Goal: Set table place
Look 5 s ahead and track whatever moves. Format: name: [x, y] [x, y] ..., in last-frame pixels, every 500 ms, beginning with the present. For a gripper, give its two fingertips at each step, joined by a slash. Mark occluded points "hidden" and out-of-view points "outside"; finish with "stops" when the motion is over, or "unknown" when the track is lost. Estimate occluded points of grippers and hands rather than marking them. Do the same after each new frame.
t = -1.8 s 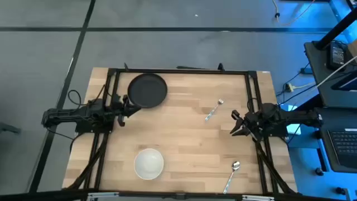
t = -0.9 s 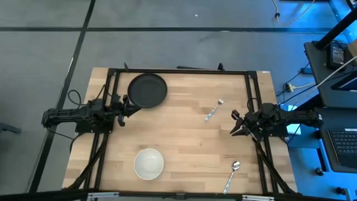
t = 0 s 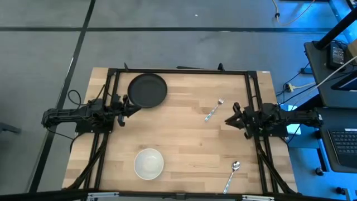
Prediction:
robot's left gripper: [141, 108]/[141, 108] [141, 107]/[141, 107] [140, 103]/[140, 103] [138, 102]/[138, 102] [137, 96]/[137, 98] [136, 93]/[135, 94] [137, 98]/[137, 98] [142, 101]/[142, 102] [154, 105]/[155, 106] [161, 105]/[162, 106] [159, 99]/[160, 100]
robot's right gripper: [226, 123]/[225, 121] [225, 121]/[224, 119] [233, 98]/[233, 96] [237, 90]/[236, 90] [231, 95]/[231, 95] [230, 96]/[230, 95] [232, 97]/[231, 95] [234, 90]/[234, 86] [217, 83]/[218, 79] [205, 88]/[207, 83] [205, 88]/[207, 83]

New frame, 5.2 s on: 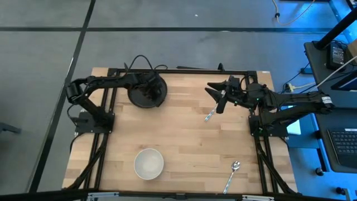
black plate: [147, 90] [148, 90] [149, 89] [149, 89] [149, 89] [149, 89] [149, 89] [149, 88] [150, 87] [157, 90] [168, 95]
robot's left gripper: [160, 99]/[161, 100] [160, 104]/[161, 105] [160, 102]/[161, 103] [163, 96]/[164, 97] [163, 97]/[164, 98] [164, 97]/[165, 99] [163, 99]/[164, 100] [163, 100]/[164, 101] [164, 99]/[164, 99] [165, 102]/[165, 102] [175, 105]/[175, 105]

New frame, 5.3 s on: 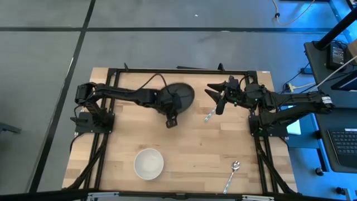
black plate: [175, 99] [178, 109] [180, 119] [181, 125] stops
robot's left gripper: [178, 116]/[178, 116] [176, 130]/[176, 130] [179, 139]/[179, 139] [183, 147]/[183, 147] [183, 147]/[184, 149] [186, 146]/[187, 148] [192, 143]/[193, 145] [191, 125]/[193, 128] [160, 141]/[161, 144] [148, 151]/[149, 154] [151, 147]/[151, 150]
robot's right gripper: [205, 90]/[207, 85] [205, 90]/[207, 85] [204, 93]/[207, 88] [204, 94]/[207, 88] [205, 95]/[208, 90] [205, 95]/[208, 90] [206, 97]/[208, 91] [207, 99]/[210, 94] [208, 100]/[211, 95] [208, 100]/[211, 95] [207, 109]/[209, 105]

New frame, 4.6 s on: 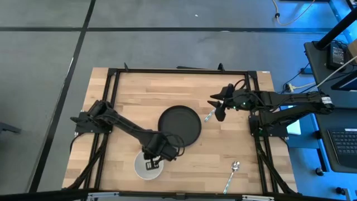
white bowl: [149, 164] [149, 164] [149, 164] [150, 165] [150, 163] [163, 144] [177, 126] [182, 120] [182, 123] [182, 126] [179, 126]
robot's left gripper: [148, 151]/[149, 154] [151, 147]/[151, 150] [153, 149]/[153, 151] [153, 150]/[153, 152] [149, 150]/[149, 150] [165, 129]/[165, 129] [174, 110]/[174, 110] [176, 112]/[176, 112] [175, 116]/[175, 116] stops
robot's right gripper: [207, 102]/[210, 97] [207, 110]/[209, 105] [208, 116]/[209, 112] [208, 118]/[209, 114] [208, 118]/[209, 113] [208, 119]/[210, 115] [212, 120]/[214, 116] [215, 120]/[216, 115] stops

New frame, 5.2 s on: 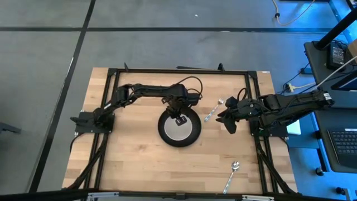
robot's left gripper: [172, 118]/[172, 118] [171, 117]/[172, 119] [171, 117]/[172, 119] [178, 111]/[180, 113] [182, 117]/[183, 118] [186, 121]/[186, 121] [190, 119]/[190, 119] [188, 121]/[188, 121] [194, 115]/[194, 115] [210, 105]/[211, 106] [211, 103]/[213, 105]
robot's right gripper: [216, 121]/[218, 116] [216, 121]/[218, 116] [216, 120]/[218, 116] [216, 120]/[218, 116] [216, 120]/[218, 116] [216, 120]/[218, 116] [216, 120]/[218, 116] [216, 120]/[218, 116] [216, 120]/[217, 116] [225, 113]/[225, 108] [228, 110]/[227, 106]

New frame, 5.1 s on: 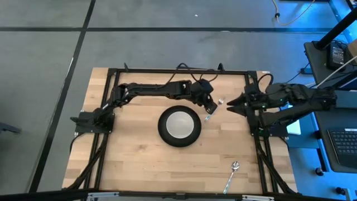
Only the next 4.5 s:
robot's left gripper: [214, 103]/[215, 104] [216, 98]/[217, 99] [206, 77]/[207, 78] [185, 53]/[187, 56] [158, 40]/[160, 43] [155, 39]/[157, 42] [155, 39]/[157, 42] [154, 42]/[155, 45] [152, 40]/[154, 43] [150, 38]/[152, 41]
robot's right gripper: [227, 109]/[227, 105] [227, 110]/[229, 106] [230, 107]/[235, 106] [216, 106]/[221, 108] [208, 109]/[213, 111] [211, 110]/[215, 112] [211, 109]/[215, 112] [211, 108]/[216, 111] [211, 110]/[215, 113] [213, 112]/[213, 112]

